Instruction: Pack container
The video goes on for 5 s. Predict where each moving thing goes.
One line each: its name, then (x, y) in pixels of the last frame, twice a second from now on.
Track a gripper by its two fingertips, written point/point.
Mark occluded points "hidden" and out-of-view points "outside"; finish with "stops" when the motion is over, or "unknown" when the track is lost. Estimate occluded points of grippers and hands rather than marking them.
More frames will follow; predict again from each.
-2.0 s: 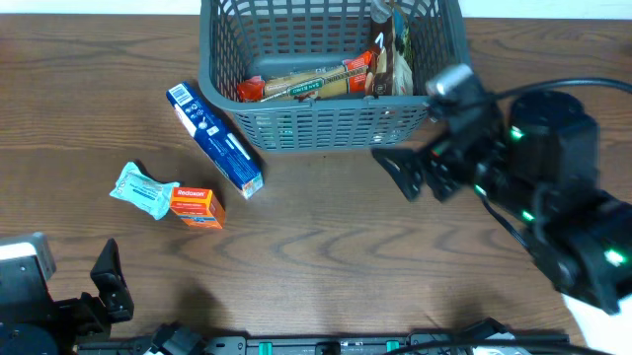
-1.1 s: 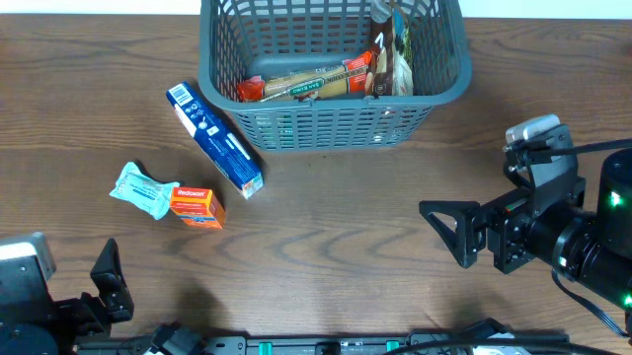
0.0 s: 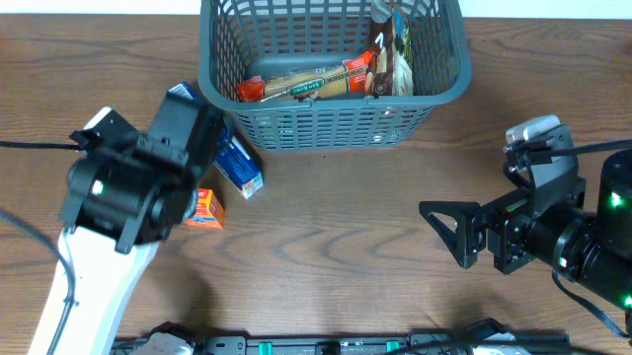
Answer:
orange Redoxon box: (197, 208) (197, 208) (197, 208) (197, 208) (197, 208) (197, 208) (199, 210) (192, 216) (160, 163) (145, 57) (263, 23)
robot's left gripper: (129, 195)/(176, 148) (147, 209)/(176, 153) (170, 223)/(192, 169) (171, 229)/(188, 178) (180, 220)/(196, 171) (192, 222)/(207, 178) (197, 215)/(205, 194) (189, 221)/(194, 208) (136, 186)/(145, 172) (128, 68)/(146, 58) (252, 19)/(269, 28)

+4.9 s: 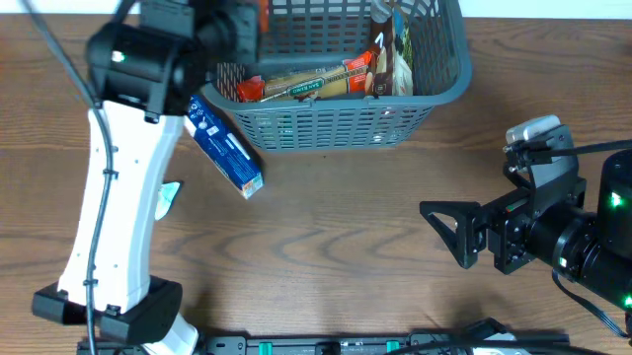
orange Redoxon box: (249, 15) (322, 56) (322, 71) (322, 85) (342, 85) (347, 89) stops
blue Kleenex tissue pack: (214, 140) (214, 140) (214, 140) (214, 140) (214, 140) (214, 140) (214, 140) (214, 140) (214, 140) (200, 137) (175, 131)
robot's left gripper: (232, 17)/(251, 21) (294, 49)/(302, 66) (300, 70)/(303, 87) (300, 71)/(301, 96) outside/(265, 22) (14, 76)/(79, 43) (108, 91)/(147, 59) (178, 107)/(213, 79) (176, 120)/(210, 92) (180, 125)/(212, 99) (190, 125)/(205, 112)

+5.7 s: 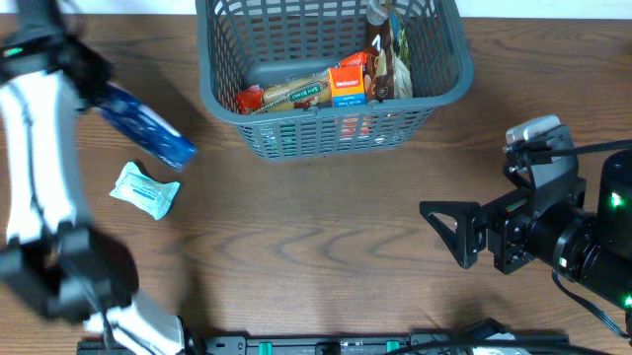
blue Kleenex tissue pack: (141, 123) (164, 74) (255, 30) (318, 16) (300, 40) (272, 46) stops
robot's left gripper: (78, 89)/(89, 75) outside/(1, 4) outside outside outside outside/(34, 122) (65, 203)/(100, 150) (123, 211)/(153, 169) (135, 210)/(163, 170) (139, 207)/(166, 170) (140, 200)/(163, 170)

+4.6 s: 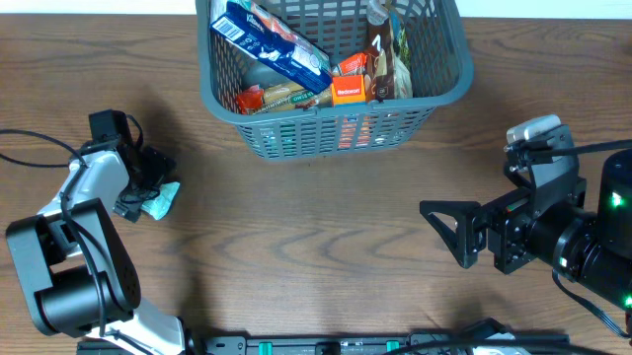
light teal wipes packet: (144, 190) (148, 189) (151, 186) (151, 185) (129, 45) (215, 54) (290, 94) (301, 107) stops
robot's left gripper: (139, 205)/(165, 170) (141, 198)/(161, 171) (146, 190)/(155, 178) (147, 183)/(152, 176) (86, 8)/(94, 1) (237, 5)/(246, 2) (213, 32)/(266, 12) (204, 65)/(259, 46) (166, 94)/(226, 76) (119, 226)/(182, 216) (139, 242)/(195, 235)

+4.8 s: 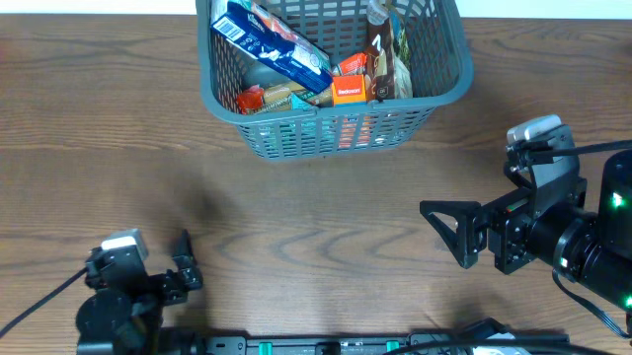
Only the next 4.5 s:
robot's right gripper: (435, 201)/(499, 172) (435, 201)/(499, 172) (435, 201)/(499, 172) (439, 191)/(504, 157) (410, 224)/(462, 195) (394, 237)/(439, 211) stops

